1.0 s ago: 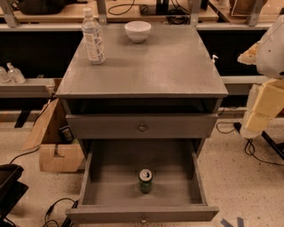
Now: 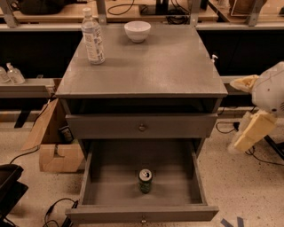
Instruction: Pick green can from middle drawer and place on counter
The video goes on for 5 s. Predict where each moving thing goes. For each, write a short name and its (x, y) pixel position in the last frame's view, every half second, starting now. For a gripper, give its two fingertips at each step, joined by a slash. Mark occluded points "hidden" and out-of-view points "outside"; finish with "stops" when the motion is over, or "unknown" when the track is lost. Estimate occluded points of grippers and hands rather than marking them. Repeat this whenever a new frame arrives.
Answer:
robot gripper: (230, 83)/(231, 151) (218, 110)/(218, 170) (212, 117)/(214, 178) (199, 123)/(200, 182) (187, 130)/(185, 185) (170, 140)/(171, 191) (159, 149)/(161, 197) (152, 156)/(154, 202) (144, 159)/(146, 204) (138, 165)/(141, 200) (135, 170)/(136, 189)

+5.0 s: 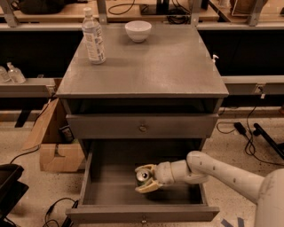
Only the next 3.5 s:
green can: (143, 180) (161, 155) (179, 129) (192, 100) (195, 64) (192, 58) (187, 62) (186, 61)
robot gripper: (135, 170)/(136, 189) (151, 143)/(152, 161) (168, 116)/(169, 132) (180, 86)/(181, 99) (186, 50)/(182, 60) (184, 45)/(180, 53) (181, 49)/(177, 57) (180, 49)/(176, 57)

